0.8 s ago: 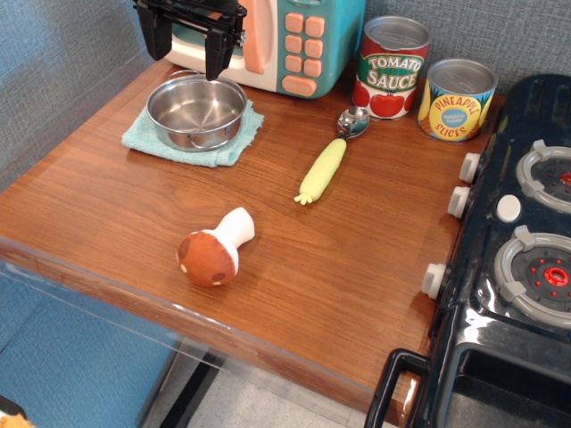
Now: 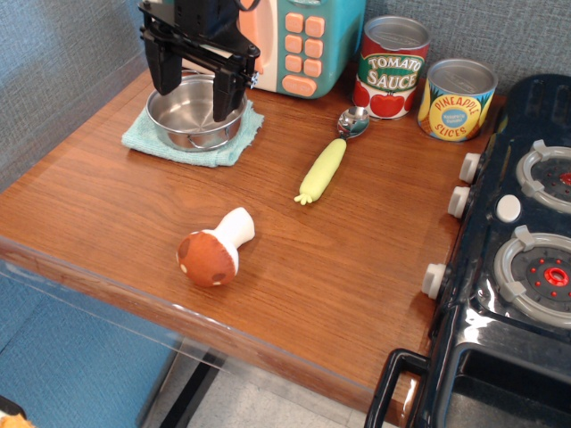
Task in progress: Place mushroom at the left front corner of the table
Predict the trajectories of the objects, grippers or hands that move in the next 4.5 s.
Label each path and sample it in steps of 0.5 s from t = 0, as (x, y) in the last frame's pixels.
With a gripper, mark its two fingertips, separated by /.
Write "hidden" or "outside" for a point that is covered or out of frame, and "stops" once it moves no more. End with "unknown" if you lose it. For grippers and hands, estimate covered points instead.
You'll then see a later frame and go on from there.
brown and white toy mushroom: (215, 248) (215, 248) (215, 248) (215, 249) (221, 251) (223, 235) (217, 207) (165, 188) (84, 175) (51, 166)
black robot gripper: (166, 93)/(221, 119) (151, 146)/(208, 174) (136, 200)/(194, 229) (136, 230)/(193, 257) (156, 238)/(212, 260) (176, 220)/(223, 237) (185, 193)/(219, 206) (140, 175)/(168, 186) (59, 163)/(86, 173) (23, 153)/(58, 164)

